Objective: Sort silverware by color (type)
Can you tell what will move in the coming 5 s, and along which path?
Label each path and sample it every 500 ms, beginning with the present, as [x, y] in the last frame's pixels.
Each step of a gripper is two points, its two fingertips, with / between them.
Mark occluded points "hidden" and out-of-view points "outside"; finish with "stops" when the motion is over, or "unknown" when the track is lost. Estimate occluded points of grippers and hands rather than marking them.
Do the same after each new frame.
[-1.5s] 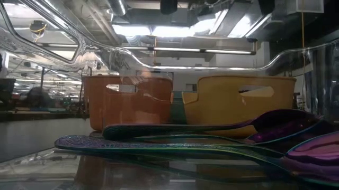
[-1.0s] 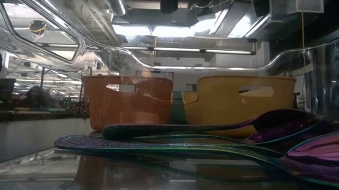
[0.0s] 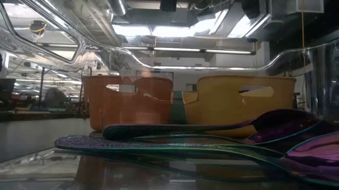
robot's left gripper: outside outside outside outside outside [197, 7]/[198, 6] [142, 60]/[142, 59] [120, 89]/[121, 88] [120, 102]/[120, 102] [120, 109]/[122, 108] [120, 109]/[122, 108]
robot's right gripper: outside outside outside outside outside outside outside [248, 16]/[252, 13] [251, 46]/[254, 45] [257, 60]/[261, 60] [257, 85]/[260, 85]

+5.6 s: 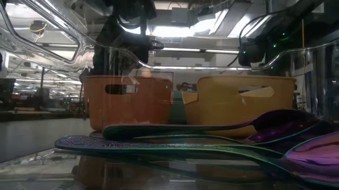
robot's left gripper: [120, 109]/[122, 108] [120, 109]/[122, 108] [120, 109]/[122, 108] [120, 109]/[121, 108] [120, 108]/[122, 107] [132, 90]/[133, 89] [128, 46]/[129, 44] [111, 15]/[112, 13] stops
robot's right gripper: [269, 111]/[273, 112] [271, 118]/[274, 118] [272, 124]/[275, 123] [272, 126]/[275, 126] [273, 126]/[273, 126] [267, 116]/[267, 116] [275, 99]/[275, 99] [265, 72]/[265, 72] [238, 36]/[238, 36] [228, 69]/[228, 69] [229, 97]/[229, 97]

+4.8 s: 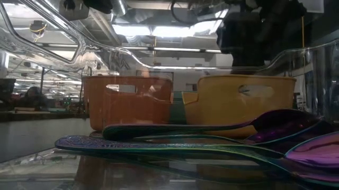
robot's right gripper: [229, 88]/[229, 88] [225, 101]/[225, 101] [224, 101]/[227, 104] [224, 101]/[227, 104] [226, 99]/[229, 103] [225, 81]/[227, 86] [257, 27]/[257, 38] outside outside outside outside

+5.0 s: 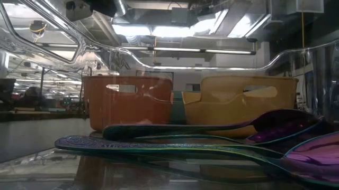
silver utensil: hidden hidden hidden hidden hidden hidden hidden hidden [213, 37] [193, 53] [185, 83]
robot's left gripper: [116, 16]/[116, 14] [116, 16]/[116, 14] [116, 16]/[116, 14] [116, 16]/[116, 14] [116, 16]/[116, 14] [117, 17]/[118, 15] [118, 18]/[119, 16] [121, 19]/[121, 17] [121, 19]/[121, 17] stops
robot's right gripper: outside outside outside outside outside outside [306, 63]/[306, 63] [236, 56]/[236, 56] [206, 28]/[206, 28] [182, 48]/[182, 48] [178, 85]/[178, 85]

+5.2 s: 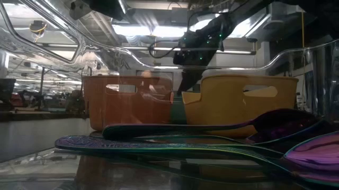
robot's left gripper: [123, 19]/[124, 18] [124, 19]/[125, 18] [124, 19]/[124, 18] [114, 22]/[115, 20] [75, 21]/[75, 19] outside [5, 47]/outside outside outside outside outside
robot's right gripper: [178, 91]/[178, 91] [179, 96]/[179, 96] [180, 104]/[180, 104] [180, 104]/[180, 104] [180, 104]/[180, 104] [181, 104]/[181, 104] [179, 97]/[179, 97] [184, 91]/[183, 92] [194, 56]/[193, 56] [224, 27]/[223, 28] [243, 29]/[241, 30]

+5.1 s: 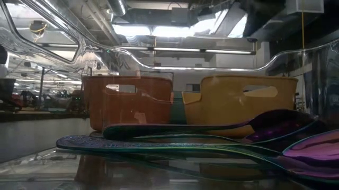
silver utensil: hidden hidden hidden hidden hidden [31, 18] [77, 21] [143, 24] [172, 31] [173, 54] [175, 78]
robot's left gripper: outside outside outside outside outside outside [69, 36]/[68, 35] [135, 40]/[134, 40] [167, 40]/[167, 40] [181, 69]/[181, 69] [178, 86]/[178, 86]
robot's right gripper: [246, 34]/[244, 34] [253, 47]/[251, 47] [250, 46]/[248, 46] [250, 46]/[248, 46] [250, 46]/[248, 46] [250, 46]/[248, 47] [250, 46]/[248, 46] [244, 43]/[243, 43] [249, 35]/[247, 37] [253, 23]/[252, 25] [253, 24]/[252, 26]

